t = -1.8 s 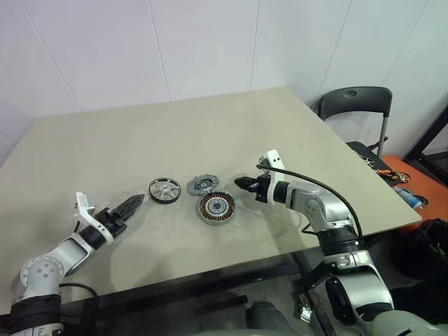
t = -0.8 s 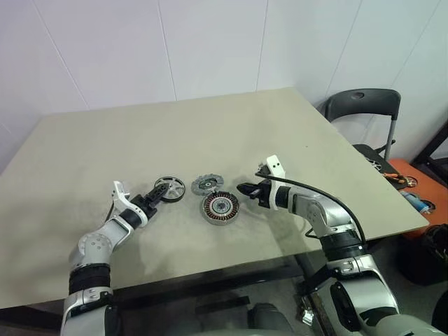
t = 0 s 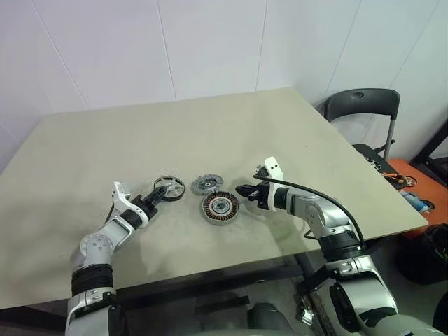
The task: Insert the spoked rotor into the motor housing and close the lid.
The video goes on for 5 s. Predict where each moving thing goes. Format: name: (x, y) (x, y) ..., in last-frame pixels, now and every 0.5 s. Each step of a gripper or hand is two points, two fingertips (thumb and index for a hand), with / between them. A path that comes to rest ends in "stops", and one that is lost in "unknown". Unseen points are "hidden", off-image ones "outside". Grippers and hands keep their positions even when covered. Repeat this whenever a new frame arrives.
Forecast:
spoked rotor: (169, 189) (179, 187) (189, 186) (215, 195) (221, 200) (222, 204) (222, 202) (221, 201) (218, 203) (221, 208) (221, 209)
left gripper: (167, 186)/(165, 191) (175, 184)/(172, 190) (182, 183)/(179, 189) (209, 191)/(207, 196) (214, 196)/(212, 201) (215, 199)/(212, 205) (217, 198)/(214, 204) (214, 194)/(211, 201) (207, 191)/(205, 198) (185, 193)/(181, 192) (174, 204)/(166, 193)
right gripper: (235, 188)/(237, 191) (243, 180)/(245, 183) (251, 171)/(253, 174) (251, 177)/(253, 180) (251, 181)/(253, 183) (250, 183)/(253, 185) (250, 185)/(252, 187) (249, 186)/(251, 189) (249, 187)/(251, 190) (238, 191)/(240, 192) (224, 196)/(226, 194)

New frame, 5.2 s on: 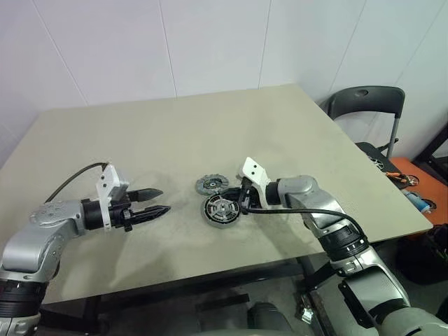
spoked rotor: (222, 209) (221, 209) (221, 209) (222, 208) (222, 209) (222, 209) (219, 208) (217, 207) (217, 208) (214, 209) (205, 203)
motor housing with copper coils: (222, 211) (221, 211) (221, 211) (222, 210) (221, 211) (221, 211) (219, 210) (217, 209) (217, 210) (214, 212) (205, 205)
gray ribbed motor lid: (212, 184) (211, 184) (211, 184) (212, 184) (211, 184) (211, 184) (209, 184) (207, 185) (218, 186) (231, 191) (234, 193)
left gripper: (171, 207)/(164, 192) (178, 209)/(171, 195) (181, 209)/(173, 194) (180, 205)/(171, 190) (188, 207)/(179, 192) (188, 216)/(181, 201) (189, 218)/(181, 203) (189, 223)/(181, 208) (193, 220)/(185, 205) (197, 221)/(189, 207) (198, 228)/(190, 214)
right gripper: (219, 195)/(222, 193) (218, 204)/(221, 202) (216, 192)/(218, 190) (220, 200)/(223, 198) (245, 197)/(242, 193) (239, 205)/(238, 202) (234, 209)/(232, 206) (233, 210)/(231, 207) (231, 214)/(229, 209) (222, 219)/(219, 213) (207, 219)/(205, 212)

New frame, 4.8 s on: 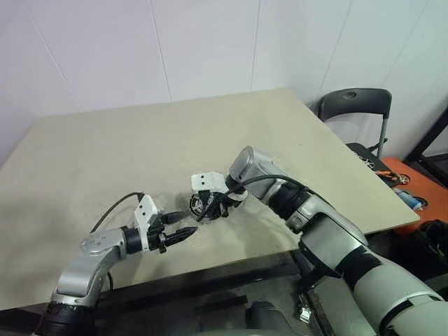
spoked rotor: (206, 206) (203, 198) (206, 200) (205, 200) (206, 200) (213, 203) (225, 206) (224, 207) (226, 207) stops
motor housing with copper coils: (206, 208) (203, 201) (206, 202) (205, 202) (206, 202) (213, 205) (225, 209) (224, 209) (226, 209) stops
gray ribbed motor lid: (233, 194) (235, 192) (237, 193) (237, 194) (239, 195) (247, 199) (261, 206) stops
left gripper: (198, 228)/(190, 213) (199, 229)/(190, 215) (196, 228)/(188, 215) (194, 231)/(186, 217) (194, 232)/(185, 218) (193, 231)/(184, 218) (193, 231)/(184, 219) (192, 233)/(184, 220) (189, 216)/(181, 204) (191, 177)/(183, 168) (197, 185)/(190, 176)
right gripper: (208, 218)/(205, 211) (205, 220)/(204, 213) (218, 208)/(215, 201) (220, 210)/(217, 203) (223, 211)/(217, 201) (231, 214)/(222, 200) (243, 217)/(233, 203) (242, 215)/(232, 201) (236, 183)/(234, 177) (267, 179)/(270, 183) (278, 220)/(281, 224)

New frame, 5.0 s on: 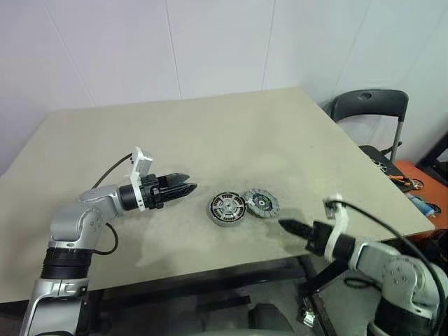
spoked rotor: (228, 207) (228, 207) (228, 207) (230, 208) (230, 208) (230, 208) (229, 208) (271, 186) (288, 178) (287, 176) (284, 176)
motor housing with copper coils: (228, 209) (228, 209) (228, 209) (229, 210) (230, 210) (230, 210) (229, 210) (269, 189) (287, 181) (286, 179) (283, 178)
gray ribbed motor lid: (262, 203) (261, 203) (262, 203) (264, 204) (264, 204) (264, 204) (263, 204) (295, 181) (309, 171) (308, 169) (306, 167)
left gripper: (197, 185)/(190, 176) (199, 183)/(192, 174) (199, 183)/(190, 174) (191, 173)/(183, 164) (189, 170)/(181, 162) (189, 174)/(180, 165) (188, 176)/(179, 167) (189, 176)/(180, 167) (190, 177)/(181, 167) (188, 181)/(179, 172) (187, 187)/(177, 178)
right gripper: (278, 220)/(281, 224) (278, 212)/(281, 216) (277, 200)/(281, 205) (276, 193)/(282, 194) (276, 188)/(282, 185) (274, 193)/(279, 189) (273, 199)/(279, 195) (274, 202)/(280, 198) (273, 202)/(279, 198) (278, 181)/(281, 175) (283, 156)/(285, 146)
human hand: outside outside outside outside outside (307, 153)/(299, 155) (260, 207)/(227, 192) (289, 194)/(249, 188) (342, 157)/(308, 159) outside outside

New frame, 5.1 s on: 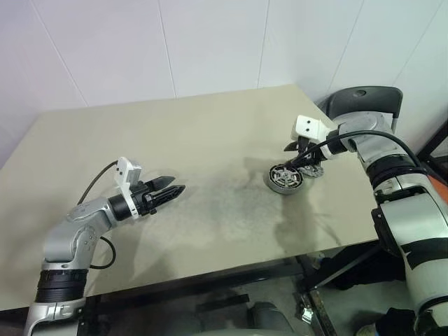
spoked rotor: (286, 176) (285, 176) (283, 176) (282, 174) (281, 172) (264, 175) (244, 195) (238, 204) stops
motor housing with copper coils: (286, 179) (284, 179) (282, 178) (281, 177) (280, 175) (263, 178) (242, 199) (236, 207) stops
gray ribbed motor lid: (307, 168) hidden hidden hidden (303, 176) (287, 180) (262, 189) (262, 195) (264, 196) (265, 197) (268, 196)
right gripper: (283, 166)/(283, 150) (291, 195)/(288, 177) (293, 202)/(289, 183) (288, 195)/(286, 179) (281, 186)/(282, 174) (267, 188)/(269, 177) (251, 209)/(251, 196) (247, 216)/(247, 204) (242, 217)/(244, 207) (240, 208)/(240, 203) (257, 206)/(259, 204)

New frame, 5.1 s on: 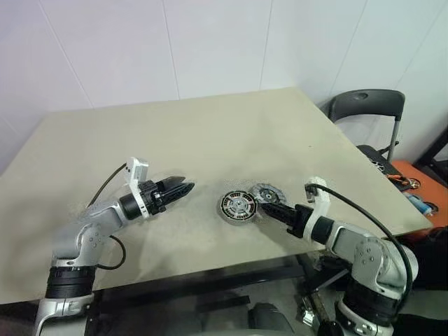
gray ribbed motor lid: (268, 196) (268, 197) (266, 197) (268, 196) (269, 195) (261, 190) (246, 182) (237, 179) stops
left gripper: (195, 183)/(186, 177) (198, 184)/(189, 178) (195, 187)/(186, 181) (195, 189)/(186, 183) (196, 189)/(186, 182) (196, 191)/(187, 184) (196, 194)/(187, 188) (197, 194)/(188, 187) (196, 195)/(187, 188) (195, 189)/(186, 183) (194, 192)/(183, 186)
right gripper: (260, 205)/(263, 204) (288, 203)/(290, 207) (282, 215)/(284, 219) (270, 214)/(272, 218) (274, 202)/(276, 208) (267, 196)/(269, 202) (251, 189)/(253, 194) (254, 183)/(255, 189) (250, 196)/(254, 185) (244, 199)/(238, 187) (250, 200)/(244, 190)

